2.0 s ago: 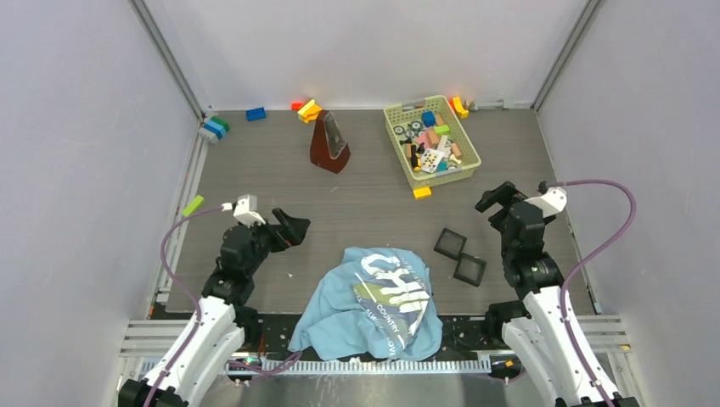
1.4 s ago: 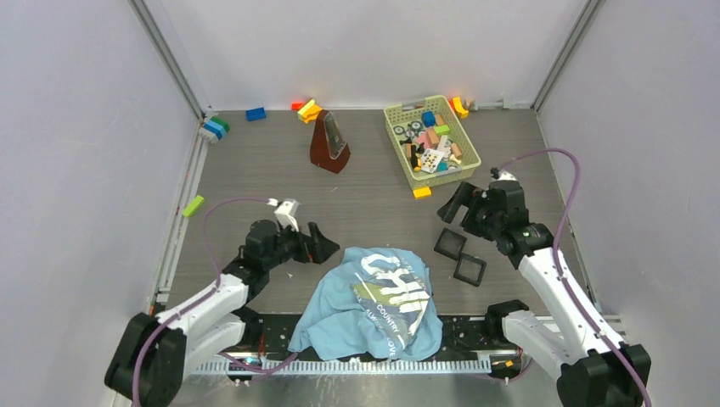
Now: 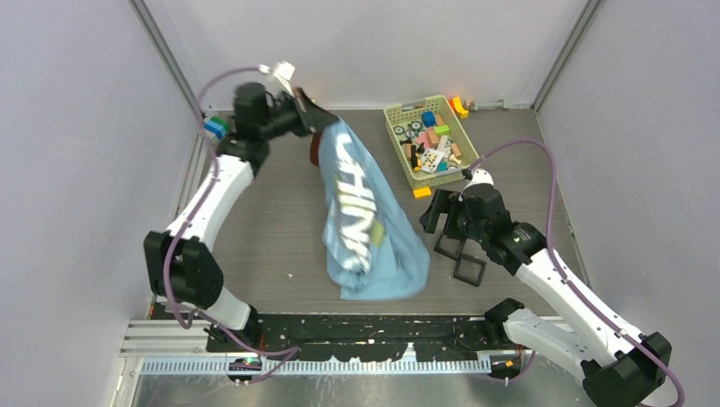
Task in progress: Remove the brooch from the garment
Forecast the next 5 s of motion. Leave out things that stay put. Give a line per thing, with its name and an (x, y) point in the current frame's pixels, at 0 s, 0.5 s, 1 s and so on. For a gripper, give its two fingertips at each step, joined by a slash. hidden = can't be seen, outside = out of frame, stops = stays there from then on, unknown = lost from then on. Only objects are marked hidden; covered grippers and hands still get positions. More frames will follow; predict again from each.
light blue printed T-shirt: (369, 219) (337, 165) (331, 166) (332, 168) (336, 170) (332, 188) (322, 234) (332, 248) (332, 248) (334, 245) (351, 210)
small round brooch: hidden hidden hidden hidden hidden (367, 177) hidden (368, 252) (368, 251) (371, 245) (406, 201)
robot's left gripper: (339, 119)/(339, 119) (310, 158)/(311, 157) (279, 173)/(280, 173) (277, 168)/(278, 168) (274, 161)/(275, 161) (262, 166)/(263, 166) (253, 187)/(254, 186) (257, 214)/(257, 214) (255, 220)/(256, 219) (255, 219)/(256, 219) (253, 191)/(254, 191)
robot's right gripper: (422, 219)/(451, 223) (407, 220)/(434, 223) (380, 199)/(400, 203) (358, 197)/(378, 200) (375, 201)/(376, 201) (434, 186)/(434, 186) (423, 238)/(435, 239) (380, 222)/(402, 218) (346, 208)/(365, 204) (368, 204)/(369, 204) (425, 162)/(425, 162)

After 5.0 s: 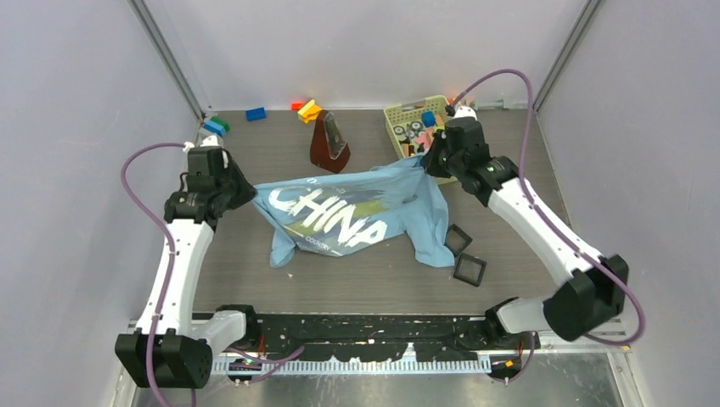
light blue printed T-shirt: (354, 210) (308, 213) (326, 230) (332, 235) (329, 236) stops
small round brooch: (408, 199) (379, 230) (383, 242) (389, 245) (389, 245) (387, 243) hidden hidden hidden (380, 241) hidden
robot's left gripper: (253, 191)/(254, 190) (180, 164)/(181, 164) (274, 146)/(275, 145) (276, 176)/(304, 171) (332, 235)/(354, 240) (356, 243)/(371, 248) (360, 244)/(378, 248) (366, 241)/(384, 245) (372, 243)/(376, 244) (367, 241)/(378, 243) (377, 240)/(388, 241)
robot's right gripper: (425, 162)/(425, 162) (420, 194)/(420, 194) (410, 203)/(410, 204) (404, 214)/(427, 221) (411, 247)/(433, 250) (400, 247)/(401, 247) (391, 248)/(391, 248) (391, 250)/(391, 250) stops

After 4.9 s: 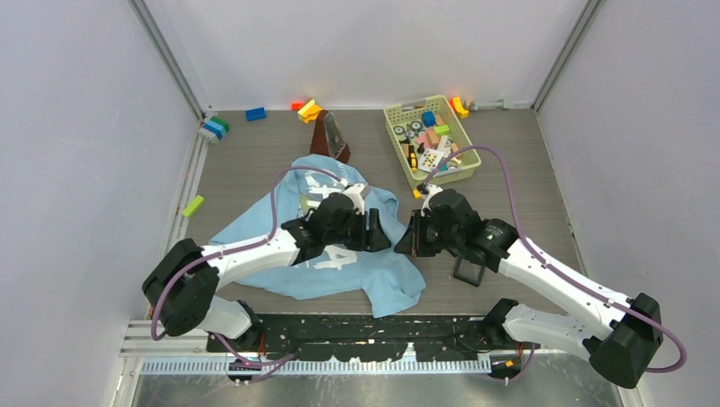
robot's left gripper: (374, 241)/(390, 243) (377, 240)/(378, 240) (371, 237)/(372, 237) (368, 238)/(369, 238) (371, 245)/(372, 245) (371, 249)/(382, 253) (357, 251)/(376, 256) (378, 243)/(389, 244) (374, 247)/(383, 246) (371, 245)/(381, 244) (377, 248)/(379, 248)

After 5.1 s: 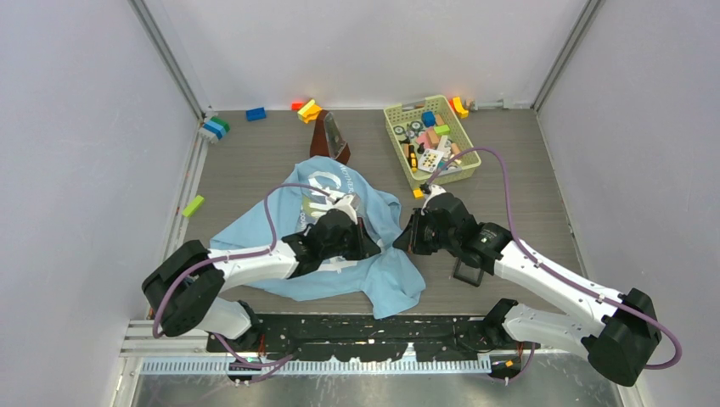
small round brooch: (380, 244) (380, 236) (367, 257) (374, 270) (372, 275) (369, 272) (368, 271) (368, 271) (369, 270) hidden hidden
robot's left gripper: (378, 249)/(379, 249) (376, 240)/(377, 240) (365, 254)/(366, 255) (373, 266)/(373, 266) (371, 271)/(371, 272) (368, 266)/(369, 266) (367, 266)/(368, 266) (367, 266)/(368, 266) (369, 264)/(370, 264) (358, 252)/(359, 253) (349, 232)/(349, 232)
robot's right gripper: (396, 244)/(396, 244) (398, 242)/(398, 242) (390, 232)/(390, 232) (388, 254)/(407, 250) (375, 263)/(386, 256) (370, 270)/(377, 262) (370, 267)/(373, 262) (371, 266)/(373, 264) (374, 265)/(379, 260) (377, 264)/(379, 262) (379, 261)/(390, 256)

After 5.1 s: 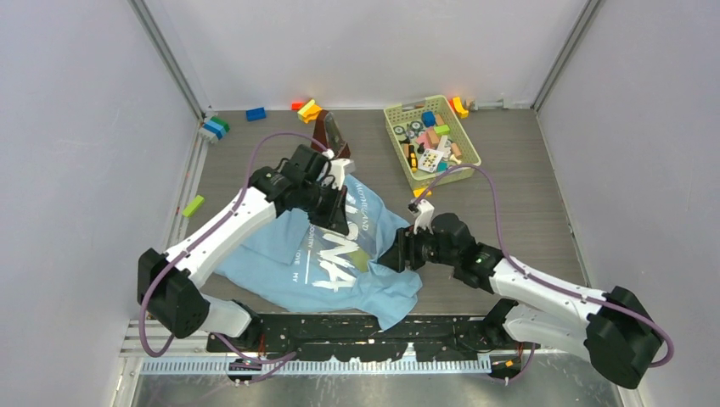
small round brooch: hidden (359, 242) (361, 247) (360, 255) (360, 257) (360, 257) (360, 259) (360, 260) (362, 258) stops
robot's left gripper: (348, 232)/(349, 232) (354, 242)/(355, 242) (357, 245)/(357, 245) (357, 250)/(358, 250) (357, 251)/(358, 251) (358, 251)/(358, 252) (357, 253)/(357, 253) (357, 255)/(358, 255) (360, 252)/(361, 252) (360, 248)/(361, 248) (360, 245)/(360, 245)
robot's right gripper: (379, 260)/(392, 254) (370, 246)/(383, 235) (364, 250)/(373, 241) (363, 250)/(370, 245) (362, 252)/(369, 245) (360, 254)/(365, 249) (361, 254)/(364, 251) (361, 257)/(363, 255) (361, 254)/(363, 252) (361, 251)/(364, 248) (356, 251)/(364, 244)

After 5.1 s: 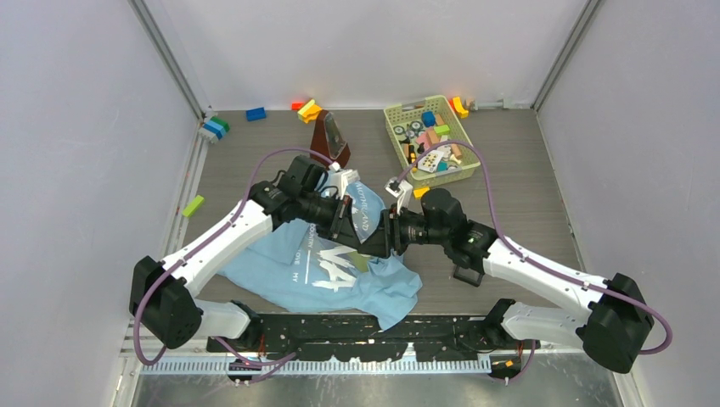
small round brooch: (364, 254) (366, 253) (370, 247) (371, 238) (371, 230) (371, 226) (371, 226) (370, 224) (369, 226) (369, 237) (374, 247)
robot's left gripper: (360, 245)/(360, 245) (360, 247)/(360, 247) (360, 240)/(367, 241) (366, 227)/(367, 227) (365, 224)/(365, 225) (367, 222)/(367, 222) (367, 222)/(367, 222) (368, 214)/(368, 214) (366, 219)/(367, 219) (356, 226)/(357, 226) (374, 249)/(375, 250)
robot's right gripper: (358, 250)/(364, 245) (362, 247)/(363, 246) (366, 239)/(367, 238) (368, 225)/(368, 225) (371, 221)/(371, 221) (370, 220)/(370, 220) (369, 220)/(370, 220) (368, 212)/(369, 212) (364, 216)/(370, 216) (373, 217)/(389, 223) (425, 222)/(454, 233)

